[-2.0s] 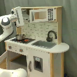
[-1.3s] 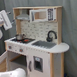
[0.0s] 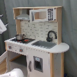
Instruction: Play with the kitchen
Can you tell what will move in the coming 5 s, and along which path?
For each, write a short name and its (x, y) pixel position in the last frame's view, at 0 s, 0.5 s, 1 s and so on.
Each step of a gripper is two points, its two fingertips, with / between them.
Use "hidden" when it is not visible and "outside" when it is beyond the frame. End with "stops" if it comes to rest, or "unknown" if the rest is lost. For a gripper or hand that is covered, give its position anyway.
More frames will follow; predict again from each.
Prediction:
gripper: (3, 16)/(7, 22) (3, 16)/(7, 23) (4, 17)/(8, 24) (6, 17)/(10, 24) (12, 15)/(15, 23) (18, 15)/(21, 24) (27, 17)/(29, 26) (33, 16)/(35, 25) (37, 15)/(39, 24) (39, 19)/(39, 19) (37, 19)/(37, 19)

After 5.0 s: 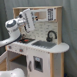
white toy microwave door: (43, 15) (43, 15) (42, 15) (43, 15) (43, 15) (43, 14) (44, 14) (44, 14) stops
gripper: (37, 19)/(37, 19) (37, 17)/(37, 17) (36, 17)/(36, 17) (35, 16)/(35, 16) (34, 15)/(34, 15) (34, 14)/(34, 14) (36, 14)/(36, 14) (32, 14)/(32, 14) (25, 16)/(25, 16) (22, 15)/(23, 19) (21, 14)/(23, 21)

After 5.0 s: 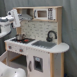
gripper: (21, 14)/(23, 21) (19, 15)/(21, 23) (18, 20)/(19, 27) (17, 24)/(18, 31) (18, 24)/(17, 31) (17, 25)/(16, 32) (17, 25)/(16, 32) (17, 26)/(16, 32) (17, 25)/(16, 32) (18, 25)/(17, 31) (18, 27)/(17, 32)

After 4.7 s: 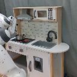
gripper: (18, 26)/(17, 31) (18, 27)/(17, 33) (19, 29)/(17, 34) (19, 31)/(18, 36) (19, 32)/(18, 36) (19, 33)/(18, 37) (19, 34)/(18, 37) (19, 34)/(18, 37) (20, 34)/(19, 38) stops

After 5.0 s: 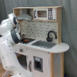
small steel pot: (20, 37) (20, 37) (20, 37) (20, 37) (20, 37) (20, 36) (22, 35) (23, 35) (23, 36) (24, 36) (25, 37)
gripper: (20, 34)/(19, 37) (20, 35)/(19, 38) (20, 38)/(19, 40) (19, 38)/(19, 39) (19, 38)/(19, 38) (19, 37)/(19, 37) (20, 36)/(20, 36) (21, 36)/(21, 36) (22, 36)/(22, 36) (22, 37)/(22, 37) (22, 38)/(22, 38)

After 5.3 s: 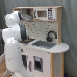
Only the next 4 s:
small steel pot: (25, 38) (28, 38) (30, 38) (33, 37) (38, 39) (42, 42) (43, 43) (43, 44) (43, 44)
gripper: (23, 38)/(23, 38) (25, 40)/(25, 40) (27, 40)/(27, 40) (31, 39)/(31, 39) (36, 40)/(36, 40) (40, 44)/(40, 44) (40, 46)/(40, 46) (40, 46)/(40, 46) (40, 47)/(40, 47)

